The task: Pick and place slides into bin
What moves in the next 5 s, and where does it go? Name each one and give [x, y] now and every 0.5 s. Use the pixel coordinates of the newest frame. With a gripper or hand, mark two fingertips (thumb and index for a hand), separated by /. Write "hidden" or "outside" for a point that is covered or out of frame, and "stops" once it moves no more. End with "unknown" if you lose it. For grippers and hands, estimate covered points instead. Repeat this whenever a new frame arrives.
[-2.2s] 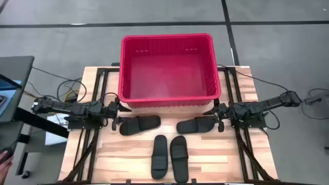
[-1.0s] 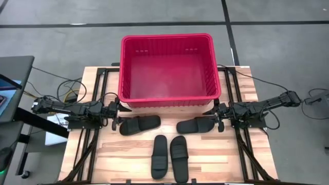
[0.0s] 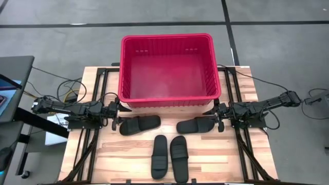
robot's left gripper: [132, 112]/[132, 118] [132, 112]/[132, 118] [132, 109]/[132, 114] [132, 116]/[130, 119] [118, 127]/[115, 130] [110, 124]/[112, 128] [113, 124]/[116, 129] [118, 125]/[122, 128] [117, 125]/[122, 129] [119, 127]/[125, 131] [120, 127]/[125, 131]

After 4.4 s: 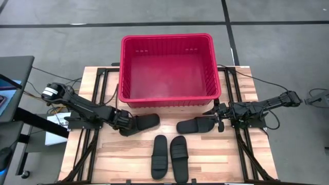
black slide sandal: [139, 124] [140, 125] [140, 125] [142, 127] [142, 130] [140, 127] [141, 122] [148, 114] [152, 98] [152, 84] [154, 73]
robot's left gripper: [120, 127]/[125, 131] [120, 127]/[125, 131] [121, 128]/[123, 130] [121, 128]/[121, 128] [123, 130]/[123, 130] [119, 122]/[119, 122] [120, 117]/[120, 117] [125, 110]/[125, 110] [127, 90]/[127, 90] [131, 66]/[131, 66] [136, 46]/[136, 46]

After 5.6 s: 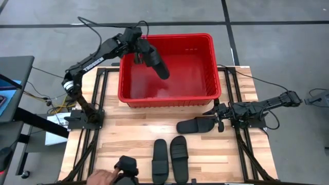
black slide sandal: [155, 61] [154, 68] [152, 75] [154, 76] [155, 78] [156, 79] [155, 80] stops
human hand: [115, 180]/[118, 169] [120, 181]/[123, 171] [124, 183]/[128, 174] [127, 181]/[132, 170] [131, 178]/[136, 166] [133, 175]/[140, 163] [134, 175]/[141, 161] [133, 174]/[139, 159] outside outside outside
robot's left gripper: [144, 45]/[144, 45] [142, 52]/[142, 52] [147, 60]/[147, 60] [154, 64]/[154, 64] [154, 61]/[154, 61] [154, 61]/[154, 61] [155, 60]/[154, 62] [154, 58]/[153, 61] [157, 53]/[156, 56] [165, 44]/[166, 47] [151, 37]/[152, 40]

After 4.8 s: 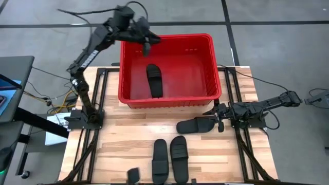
robot's left gripper: [159, 39]/[160, 42] [142, 46]/[142, 49] [135, 60]/[136, 63] [133, 81]/[133, 83] [136, 90]/[135, 93] [136, 88]/[135, 91] [136, 86]/[135, 89] [136, 86]/[136, 90] [136, 95]/[135, 98] stops
robot's right gripper: [202, 117]/[202, 115] [202, 117]/[202, 115] [202, 117]/[202, 115] [202, 117]/[202, 115] [202, 117]/[202, 115] [203, 117]/[202, 115] [207, 112]/[206, 111] [195, 125]/[195, 123] [190, 136]/[190, 134] [185, 139]/[185, 136] [181, 143]/[182, 138]

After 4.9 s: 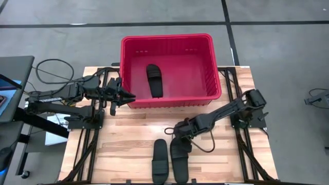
black slide sandal: [179, 159] [178, 157] [179, 154] [179, 155] [179, 155] [178, 155] [179, 156] [179, 156] [179, 156] [179, 156] [179, 151]
robot's right gripper: [182, 142]/[182, 137] [184, 140]/[185, 135] [183, 137]/[184, 132] [180, 133]/[181, 127] [184, 137]/[184, 132] [183, 139]/[183, 133] [181, 138]/[180, 132] [182, 136]/[182, 135] [180, 134]/[180, 134] [181, 135]/[181, 135] [180, 129]/[180, 129]

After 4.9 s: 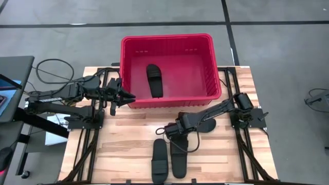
black slide sandal: [179, 154] [178, 138] [175, 128] [171, 118] [167, 109] [166, 108] [164, 107] [163, 108] [162, 108] stops
robot's left gripper: [136, 97]/[135, 100] [135, 97]/[135, 100] [135, 97]/[135, 100] [138, 98]/[138, 101] [148, 101]/[148, 103] [150, 93]/[150, 96] [155, 94]/[155, 97] [155, 91]/[155, 95] [155, 93]/[156, 97] [157, 91]/[159, 98] [162, 93]/[162, 94]
robot's right gripper: [180, 131]/[180, 131] [180, 118]/[180, 118] [177, 107]/[177, 107] [174, 95]/[174, 95] [173, 90]/[173, 90] [170, 89]/[170, 89] [168, 89]/[168, 89] [166, 90]/[166, 90] stops

